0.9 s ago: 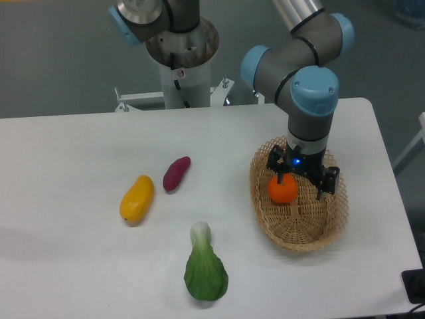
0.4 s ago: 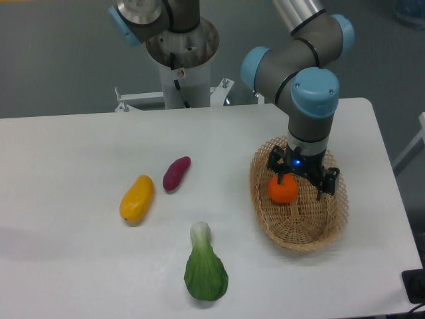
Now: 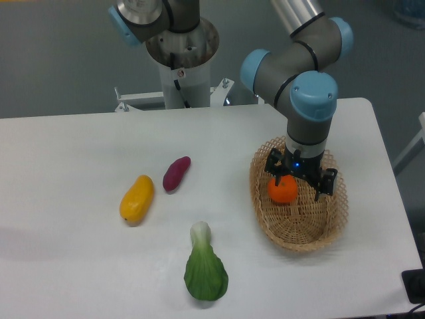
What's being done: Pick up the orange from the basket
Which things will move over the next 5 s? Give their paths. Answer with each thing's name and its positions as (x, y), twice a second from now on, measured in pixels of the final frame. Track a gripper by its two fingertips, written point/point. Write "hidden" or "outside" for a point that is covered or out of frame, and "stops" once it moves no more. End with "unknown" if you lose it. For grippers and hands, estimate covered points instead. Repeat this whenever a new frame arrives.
orange: (282, 189) (282, 189) (282, 189) (282, 189) (282, 189) (282, 189) (283, 190) (291, 191) (301, 194) (301, 187) (291, 175)
gripper: (315, 197)/(279, 183) (306, 204)/(272, 189) (302, 195)/(277, 171) (294, 193)/(273, 167) (294, 198)/(273, 173) (293, 198)/(271, 173) (292, 197)/(275, 178) (299, 197)/(284, 181) (315, 199)/(293, 187) (316, 192)/(290, 181) (305, 180)/(278, 168)

